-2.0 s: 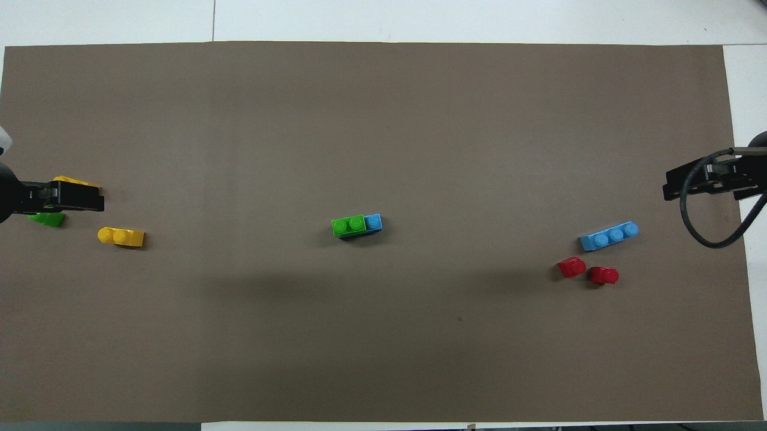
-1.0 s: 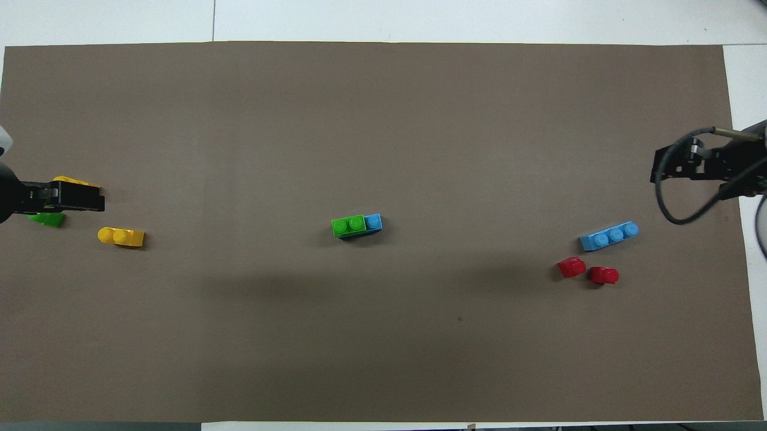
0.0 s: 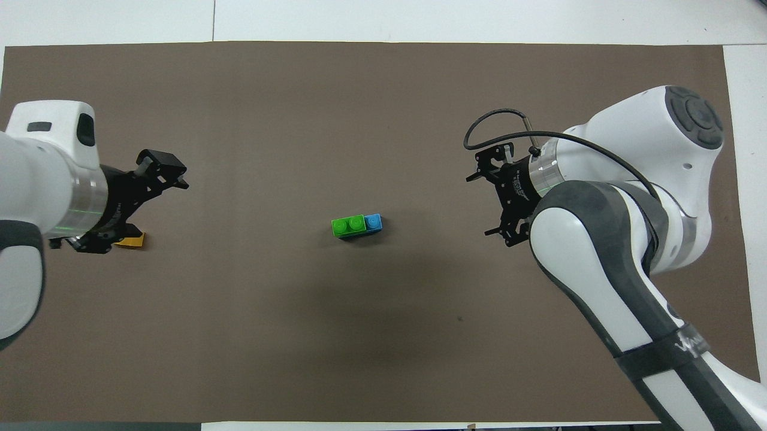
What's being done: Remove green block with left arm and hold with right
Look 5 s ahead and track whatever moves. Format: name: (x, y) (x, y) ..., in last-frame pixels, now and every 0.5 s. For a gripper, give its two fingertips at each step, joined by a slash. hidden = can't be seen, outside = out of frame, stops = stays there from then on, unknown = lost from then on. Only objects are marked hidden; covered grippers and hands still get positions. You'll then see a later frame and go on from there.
robot's left gripper: (179, 183)/(135, 227) (241, 184)/(226, 238) (294, 190)/(297, 239) (316, 192)/(331, 237) (327, 198)/(343, 241) (338, 207)/(352, 248) (338, 207)/(352, 249) (336, 211)/(349, 252) (338, 217)/(343, 235) (338, 216)/(342, 232) (308, 209)/(311, 226)
robot's right gripper: (488, 228)/(471, 181) (438, 225)/(432, 178) (403, 233)/(398, 189) (392, 239)/(387, 196) (381, 241)/(378, 199) (380, 238)/(377, 201) (375, 230)/(374, 215) (375, 230)/(374, 215) (375, 230)/(374, 215) (376, 229)/(374, 214) (383, 209)/(382, 194)

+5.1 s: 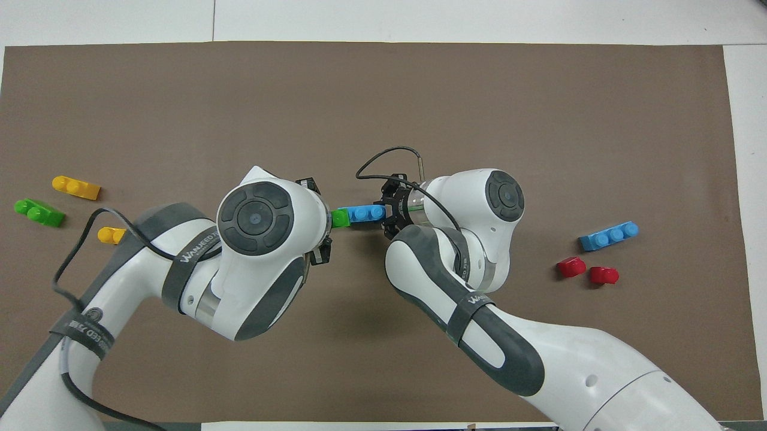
green block: (332, 219) (220, 196) (152, 190) (135, 182) (129, 170) (129, 165) stops
long blue block: (362, 214) (488, 163) (548, 180) (558, 186) (558, 192) stops
robot's left gripper: (292, 205)/(294, 223) (205, 183)/(202, 201) (146, 176)/(139, 193) (126, 166)/(119, 180) (125, 157)/(117, 170) (128, 147)/(114, 169) (136, 126)/(114, 161) (118, 122)/(76, 151) (91, 156)/(30, 168) (89, 187)/(24, 196) (94, 191)/(30, 197)
robot's right gripper: (392, 197)/(391, 182) (518, 168)/(515, 152) (561, 185)/(559, 169) (573, 193)/(571, 178) (575, 201)/(570, 167) (606, 192)/(594, 147) (658, 191)/(614, 160) (697, 194)/(633, 192) (701, 192)/(638, 193) (706, 192)/(642, 192) (709, 192)/(644, 192)

